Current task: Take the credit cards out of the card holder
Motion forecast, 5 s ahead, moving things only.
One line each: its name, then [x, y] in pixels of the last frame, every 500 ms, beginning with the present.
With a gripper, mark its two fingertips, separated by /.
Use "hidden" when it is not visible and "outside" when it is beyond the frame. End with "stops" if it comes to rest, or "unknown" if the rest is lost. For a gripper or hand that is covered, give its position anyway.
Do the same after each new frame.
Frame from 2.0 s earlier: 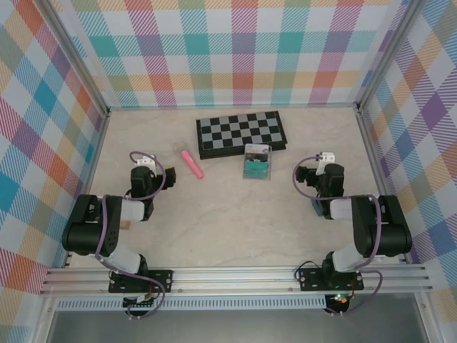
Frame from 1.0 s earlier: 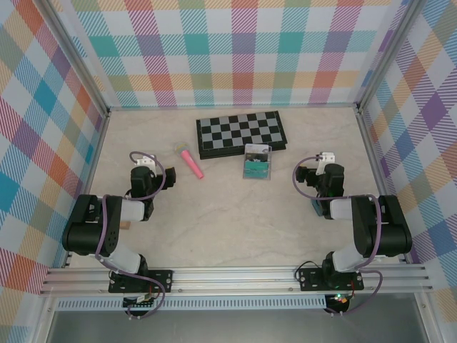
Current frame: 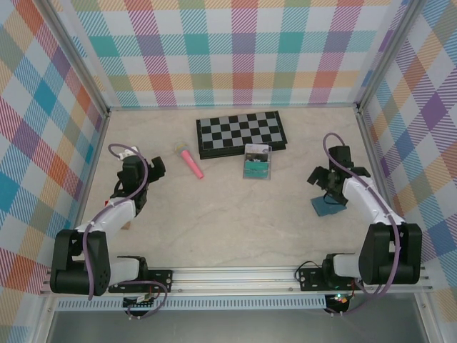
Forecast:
blue card holder: [328, 204] [328, 204] [314, 202] [268, 204] [265, 204] [254, 204] [248, 202] [248, 202] [246, 202] [259, 182] [253, 189]
left gripper: [161, 164]/[152, 177] [164, 164]/[155, 176] [166, 164]/[157, 176] [168, 164]/[159, 177] [178, 165]/[175, 177] [199, 179]/[199, 190] [225, 193]/[223, 203] [231, 197]/[228, 207] [232, 199]/[230, 207] [222, 182]/[222, 192] [202, 195]/[201, 205]
right gripper: [311, 180]/[328, 193] [310, 189]/[337, 210] [298, 191]/[325, 210] [255, 196]/[282, 208] [260, 195]/[284, 206] [257, 199]/[274, 208] [253, 199]/[267, 207] [254, 200]/[268, 208] [255, 202]/[264, 207] [267, 182]/[268, 185] [254, 186]/[256, 189]

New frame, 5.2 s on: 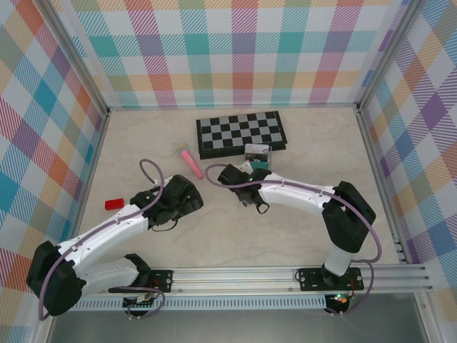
blue card holder: [251, 191] [249, 199] [245, 202] [235, 202] [226, 208] stops
left gripper: [195, 199]/[193, 209] [204, 198]/[203, 208] [214, 196]/[213, 207] [219, 197]/[217, 208] [219, 201]/[213, 212] [222, 205]/[212, 216] [222, 208]/[212, 217] [223, 205]/[218, 211] [222, 205]/[218, 211] stops
right gripper: [249, 187]/[251, 191] [248, 192]/[251, 196] [245, 194]/[247, 198] [235, 196]/[238, 201] [228, 202]/[231, 207] [232, 203]/[236, 209] [233, 206]/[238, 211] [231, 202]/[236, 207] [224, 200]/[229, 205] [224, 201]/[228, 205] [228, 200]/[232, 205]

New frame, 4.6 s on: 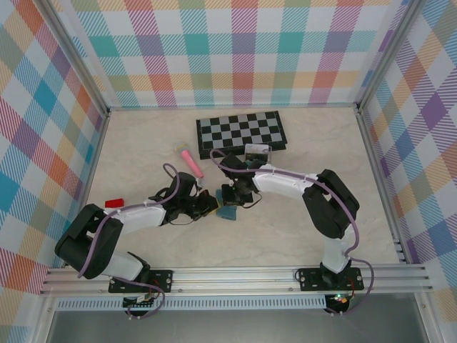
blue card holder: [226, 205] [226, 205] [225, 205] [225, 205] [223, 205] [211, 206] [212, 206] [219, 205] [223, 206] stops
left gripper: [219, 205]/[216, 210] [219, 205]/[215, 210] [215, 202]/[211, 209] [210, 199]/[206, 209] [206, 196]/[201, 208] [200, 195]/[196, 207] [200, 197]/[194, 209] [206, 200]/[199, 211] [212, 201]/[202, 211] [217, 202]/[205, 213] [224, 202]/[210, 213]
right gripper: [224, 201]/[228, 205] [229, 200]/[233, 205] [230, 198]/[234, 203] [232, 196]/[234, 201] [231, 194]/[232, 199] [218, 194]/[219, 197] [224, 193]/[226, 198] [240, 195]/[243, 201] [245, 199]/[248, 203] stops

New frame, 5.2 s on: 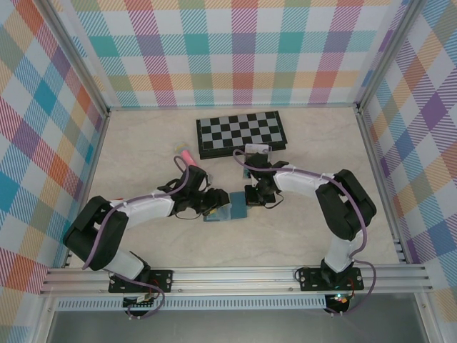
teal credit card with black stripe: hidden hidden [217, 207] [217, 207] [217, 207] [217, 207] [217, 207] [218, 207] [222, 206] [227, 205] [226, 205]
left gripper: [228, 202]/[214, 212] [237, 202]/[224, 212] [233, 205]/[222, 213] [229, 205]/[219, 212] [223, 202]/[210, 211] [218, 203]/[206, 211] [218, 205]/[207, 213] [218, 205]/[208, 212] [223, 203]/[213, 210] [228, 203]/[218, 210] [228, 203]/[217, 210]
right gripper: [247, 202]/[250, 206] [248, 203]/[251, 206] [247, 199]/[250, 203] [240, 203]/[244, 207] [239, 203]/[242, 207] stops

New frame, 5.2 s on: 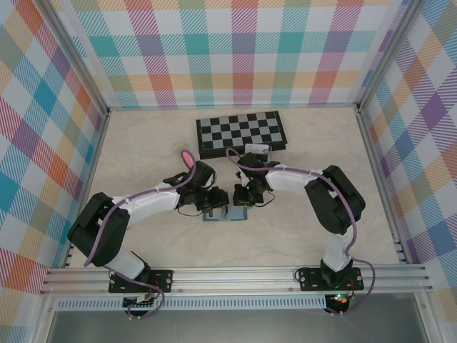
teal credit card with black stripe: [226, 205] [227, 205] [228, 205] [230, 206] [230, 206] [230, 206] [227, 205] [224, 205] [221, 202] [227, 186] [232, 176]
left gripper: [228, 203]/[216, 210] [218, 205]/[208, 212] [215, 200]/[205, 207] [221, 200]/[212, 207] [225, 203]/[215, 209] [228, 205]/[218, 211] [225, 204]/[218, 208] [221, 203]/[217, 206] [219, 199]/[218, 202] [222, 184]/[222, 187] [227, 173]/[226, 175]
right gripper: [236, 203]/[240, 207] [237, 202]/[240, 206] [238, 199]/[241, 203] [238, 197]/[242, 201] [239, 205]/[243, 208] [239, 204]/[242, 207] [239, 203]/[243, 207] [239, 203]/[243, 207] [240, 200]/[245, 204] [238, 176]/[255, 186] [236, 174]/[248, 183]

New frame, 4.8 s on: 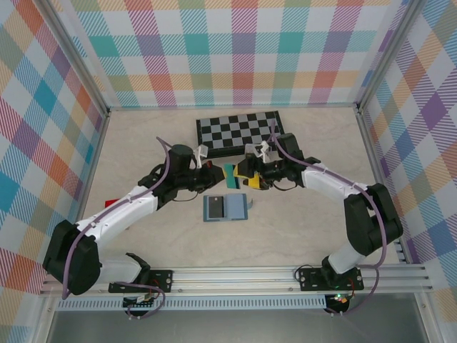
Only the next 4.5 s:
teal credit card with black stripe: [231, 177] [233, 175] [238, 166] [246, 165] [253, 165] [257, 164] [257, 166] stops
left gripper: [226, 174]/[226, 176] [227, 173]/[226, 175] [218, 165]/[217, 175] [212, 167]/[210, 177] [205, 168]/[204, 179] [202, 169]/[201, 180] [202, 170]/[200, 180] [201, 170]/[200, 181] [201, 170]/[200, 181] [201, 182]/[200, 193]
right gripper: [234, 174]/[251, 186] [239, 174]/[243, 179] [243, 163]/[244, 167] [250, 162]/[252, 165] [257, 160]/[259, 163] [260, 159]/[263, 161] [259, 161]/[262, 163] [256, 161]/[263, 165] [254, 154]/[264, 160] [256, 153]/[264, 162]

